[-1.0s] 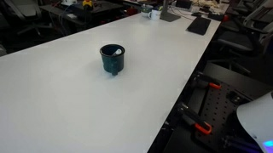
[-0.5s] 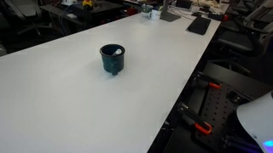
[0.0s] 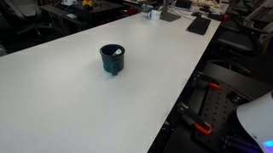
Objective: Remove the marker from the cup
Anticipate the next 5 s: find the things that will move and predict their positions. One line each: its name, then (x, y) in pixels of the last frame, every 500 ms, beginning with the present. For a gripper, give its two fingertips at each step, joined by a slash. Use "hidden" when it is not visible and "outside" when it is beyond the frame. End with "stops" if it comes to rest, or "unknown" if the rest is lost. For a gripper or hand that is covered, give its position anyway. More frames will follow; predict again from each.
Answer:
gripper: outside outside outside outside (118, 21)/(101, 17) (111, 32)/(92, 33) (111, 41)/(93, 44) (114, 46)/(99, 48) (117, 48)/(103, 50) (117, 52)/(107, 54) (117, 52)/(107, 54)

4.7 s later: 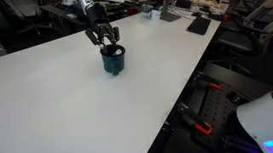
white marker with red cap: (113, 57) (113, 57) (114, 57) (114, 57) (115, 58) (115, 46) (117, 30) (122, 31) (126, 43) (127, 46) (128, 48)
gripper: (116, 52)/(107, 54) (118, 51)/(108, 53) (121, 50)/(113, 51) (120, 55)/(115, 56) (120, 56)/(116, 57) (120, 47)/(116, 47) (123, 18)/(119, 18) (125, 33)/(121, 33) (129, 48)/(126, 49) (129, 47)/(124, 49) (127, 48)/(127, 48)

